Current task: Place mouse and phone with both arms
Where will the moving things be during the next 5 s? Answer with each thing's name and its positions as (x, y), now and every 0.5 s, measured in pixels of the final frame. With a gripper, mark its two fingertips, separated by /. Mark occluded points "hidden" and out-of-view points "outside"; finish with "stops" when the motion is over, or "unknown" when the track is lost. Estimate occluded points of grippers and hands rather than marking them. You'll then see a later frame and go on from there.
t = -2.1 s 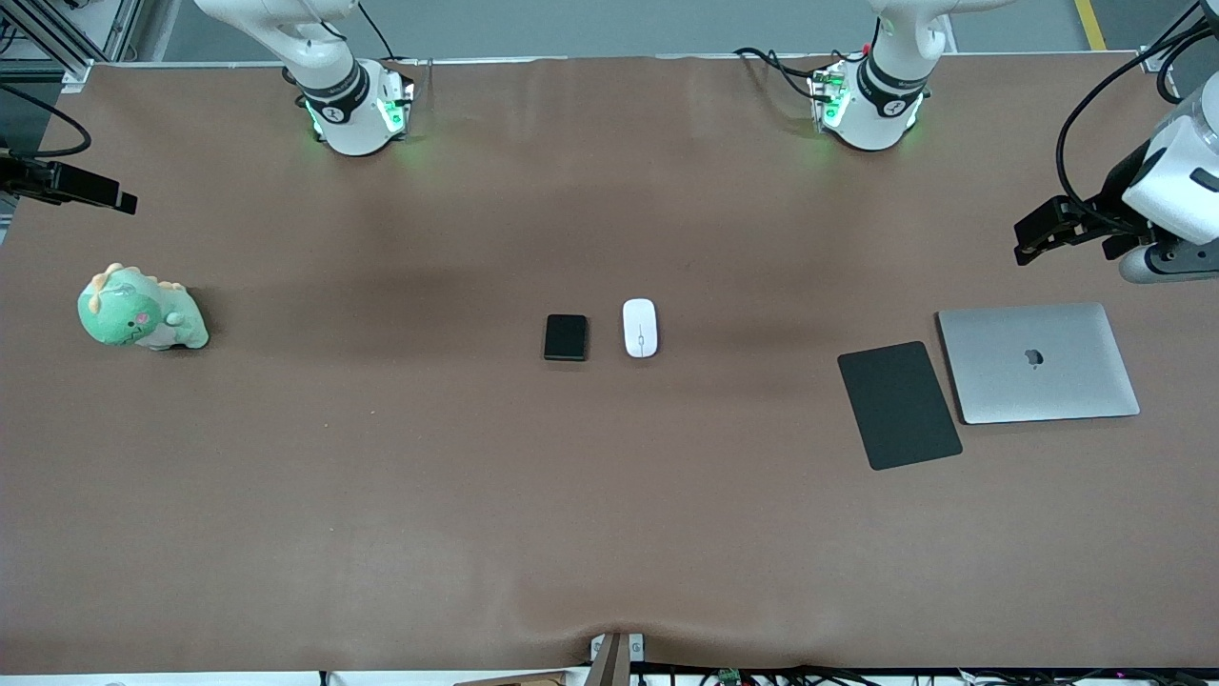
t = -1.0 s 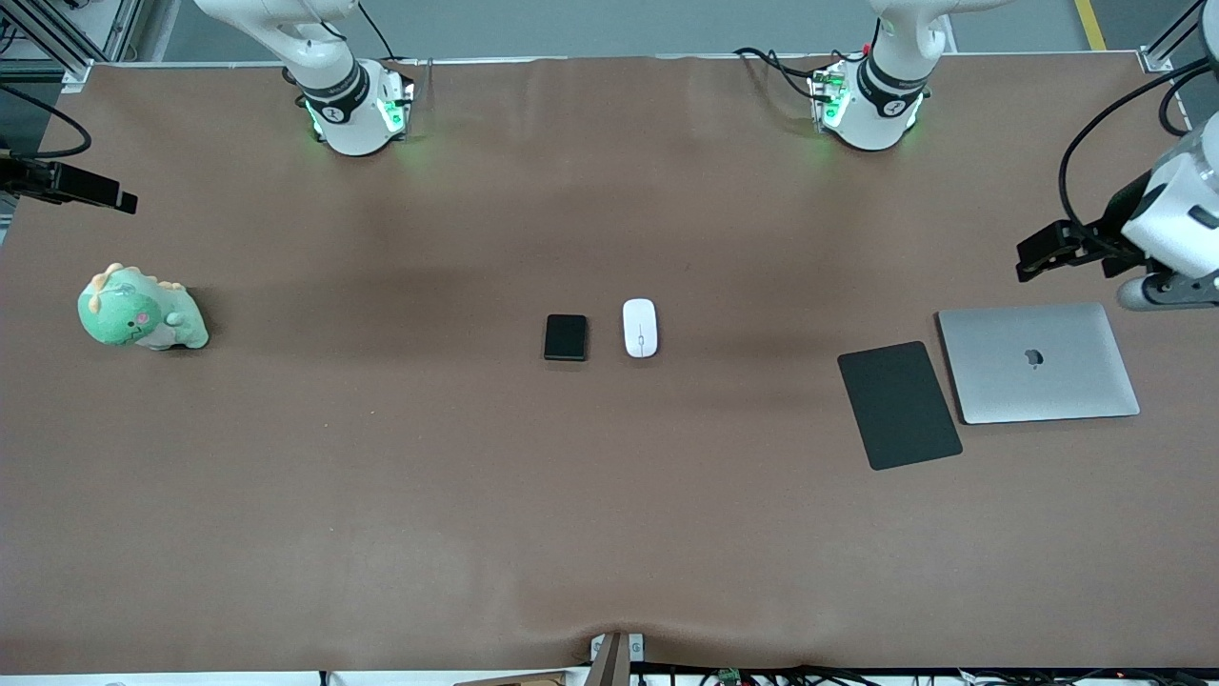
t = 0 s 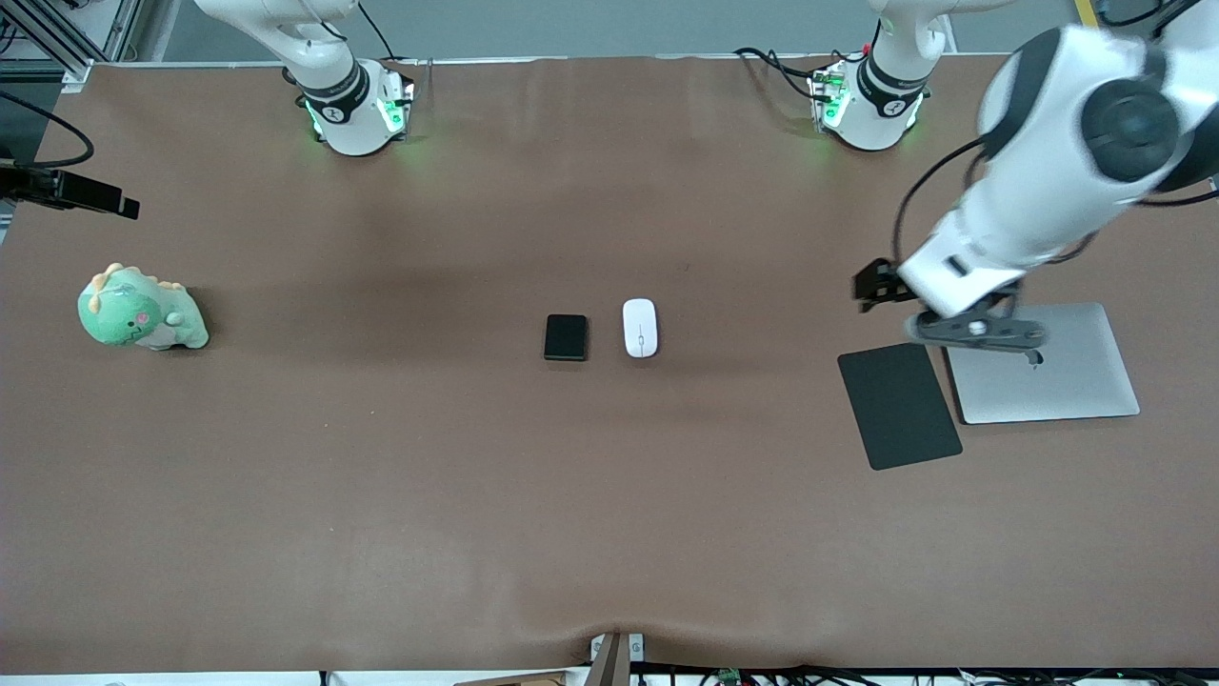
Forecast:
white computer mouse: (640, 328) (640, 328) (640, 328) (640, 328) (640, 328) (674, 353) (713, 382) (758, 403) (817, 406) (876, 409) (895, 410)
robot's left gripper: (863, 306)/(933, 313) (705, 310)/(764, 312) (639, 318)/(690, 312) (619, 320)/(667, 315) (619, 328)/(664, 324) (625, 331)/(655, 329) (646, 362)/(677, 359) (762, 414)/(796, 412) (871, 425)/(905, 423) (886, 414)/(918, 412) (879, 415)/(912, 413)
robot's right gripper: (70, 202)/(138, 211) (75, 210)/(142, 218) (76, 210)/(143, 217) (77, 211)/(144, 217) (78, 211)/(144, 218) (89, 211)/(154, 217) (132, 217)/(198, 218) (212, 251)/(277, 256) (290, 274)/(354, 277) (372, 300)/(433, 305) (439, 323)/(496, 327)

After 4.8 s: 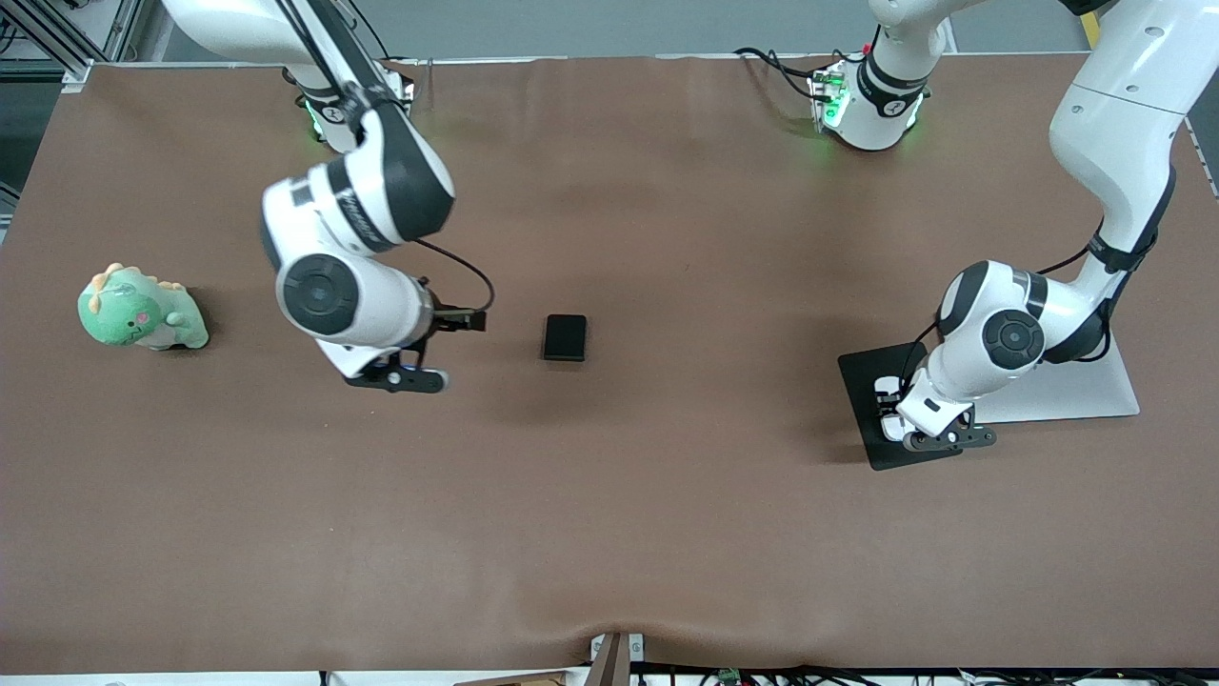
small black phone: (566, 337) (566, 337) (566, 337) (566, 337) (566, 337) (566, 337) (560, 338) (537, 341) (475, 333) (413, 324) (362, 318)
robot's left gripper: (880, 414)/(911, 413) (883, 421)/(931, 418) (927, 418)/(990, 411) (970, 391)/(1046, 384) (988, 341)/(1070, 339) (1001, 276)/(1085, 273) (997, 251)/(1079, 248) (996, 252)/(1077, 248) (1023, 253)/(1103, 246) (1035, 254)/(1115, 247) (1037, 259)/(1117, 251)
robot's right gripper: (414, 316)/(473, 321) (473, 330)/(527, 336) (511, 339)/(562, 345) (533, 337)/(581, 344) (537, 334)/(584, 341) (544, 331)/(590, 339) (546, 331)/(584, 338) (519, 330)/(558, 340) (454, 327)/(494, 336) (393, 315)/(433, 322) (346, 310)/(386, 315)

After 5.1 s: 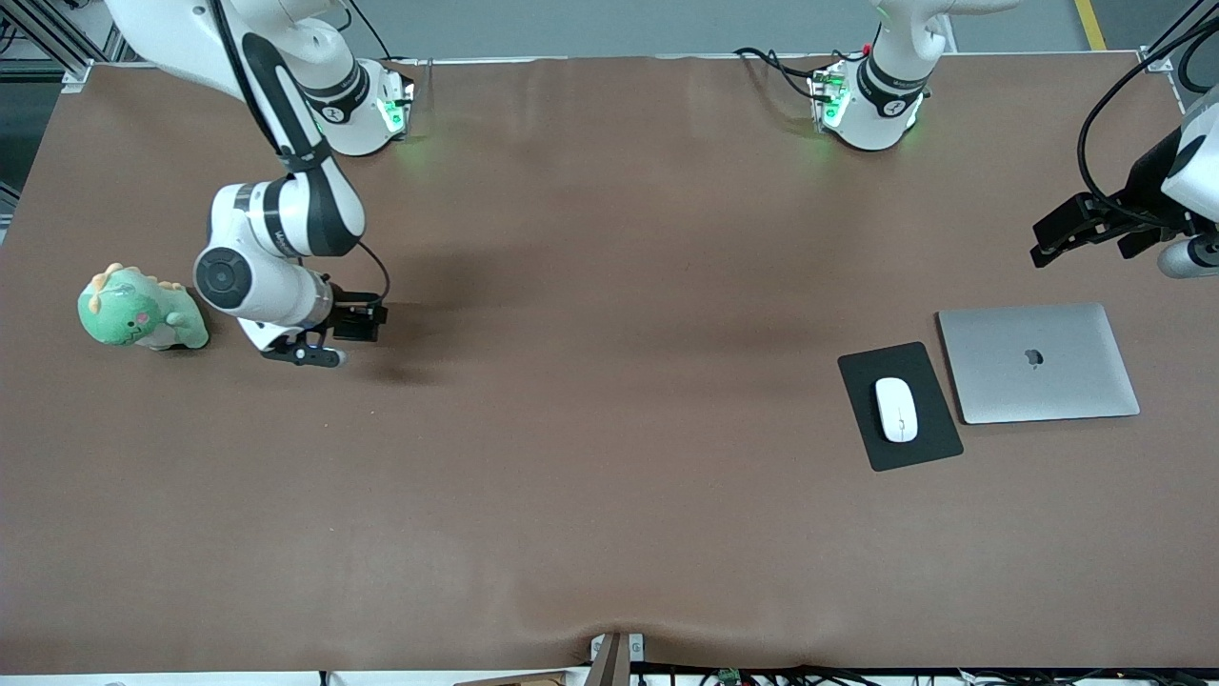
small black phone: (356, 318) (311, 322) (292, 317) stops
robot's left gripper: (1038, 260)/(1118, 252) (1032, 268)/(1112, 260) (1028, 270)/(1107, 263) (1031, 269)/(1111, 263) (1032, 268)/(1112, 262) (1032, 268)/(1112, 262) (1039, 266)/(1120, 260) (1045, 258)/(1127, 252) (1054, 248)/(1137, 242) stops
robot's right gripper: (339, 312)/(379, 317) (293, 316)/(331, 320) (271, 313)/(308, 316) (268, 312)/(313, 316) (235, 308)/(283, 310) (175, 304)/(229, 305) (114, 291)/(176, 287) (63, 259)/(131, 254) (45, 208)/(116, 207) (51, 194)/(121, 195) (54, 191)/(124, 191)

